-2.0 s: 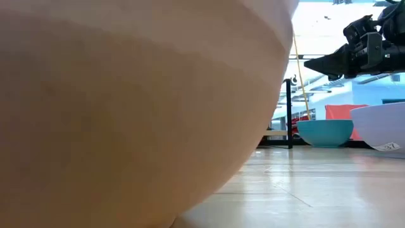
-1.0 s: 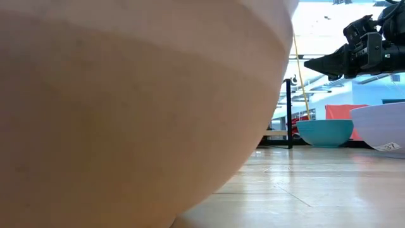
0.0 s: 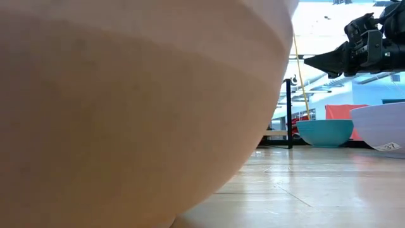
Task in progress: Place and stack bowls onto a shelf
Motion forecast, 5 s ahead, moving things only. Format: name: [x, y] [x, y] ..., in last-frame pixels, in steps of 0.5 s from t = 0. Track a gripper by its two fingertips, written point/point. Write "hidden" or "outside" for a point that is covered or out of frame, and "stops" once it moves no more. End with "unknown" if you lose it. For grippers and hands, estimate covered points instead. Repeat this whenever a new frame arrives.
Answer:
right gripper: [303, 60]/[304, 63] [303, 60]/[304, 62] [304, 50]/[304, 53] [304, 57]/[304, 60] [310, 44]/[311, 47] [309, 34]/[310, 37] [314, 34]/[315, 37] [328, 34]/[329, 39] [340, 51]/[341, 55] [349, 79]/[352, 79] [357, 106]/[361, 106]

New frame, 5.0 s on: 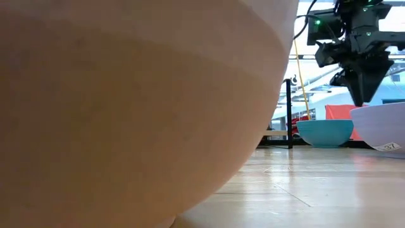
lavender bowl: [400, 129] [400, 129] [399, 129] [385, 128] [363, 109] [355, 84] hidden hidden hidden hidden hidden
right gripper: [357, 106]/[361, 106] [359, 116]/[365, 115] [360, 123]/[366, 120] [354, 126]/[359, 123] [342, 106]/[347, 103] [334, 77]/[340, 74] outside outside outside outside outside

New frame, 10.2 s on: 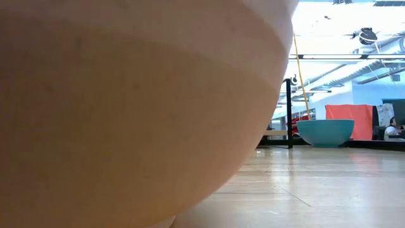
orange bowl: [111, 98] [111, 98] [111, 98] [111, 98] [111, 98] [111, 98] [111, 98] [111, 98] [111, 98] [105, 97] [89, 95]
right gripper: outside outside outside outside outside outside [311, 0]/[321, 3] [300, 6]/[313, 22] [293, 6]/[304, 22] stops

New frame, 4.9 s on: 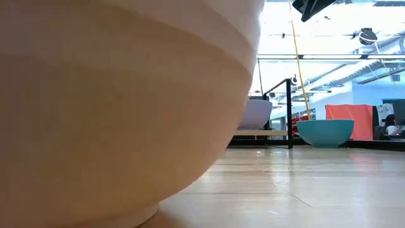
orange bowl: [89, 95] [89, 95] [89, 95] [86, 94] [96, 91] [120, 80] [146, 60] [173, 41] [179, 59] [180, 83] [181, 96]
left gripper: outside outside outside outside outside outside outside [157, 39]/[160, 37] [160, 58]/[164, 57] [164, 79]/[168, 77] [169, 86]/[173, 85]
right gripper: [292, 5]/[303, 22] [292, 5]/[303, 22] [292, 5]/[303, 22] [292, 4]/[302, 22] [292, 4]/[302, 22] [290, 7]/[299, 21] [286, 12]/[292, 21] [281, 18]/[284, 21] [278, 16]/[280, 18] [275, 14]/[277, 16] [274, 13]/[276, 15]

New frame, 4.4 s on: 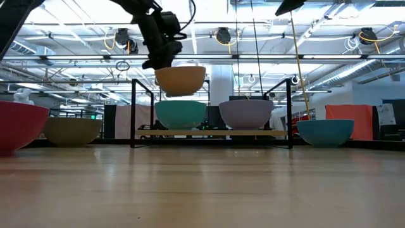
orange bowl: [180, 80] [181, 93] [181, 106] stops
left gripper: [163, 77]/[167, 76] [168, 85]/[172, 83] [172, 92]/[177, 91] [170, 56]/[174, 53] [164, 35]/[168, 31] [159, 35]/[163, 30] stops
right gripper: [275, 14]/[277, 16] [274, 13]/[276, 15] [273, 12]/[275, 15] [295, 28]/[297, 30] [320, 21]/[339, 23] [353, 35]/[378, 33] [401, 47]/[404, 42] outside outside outside outside

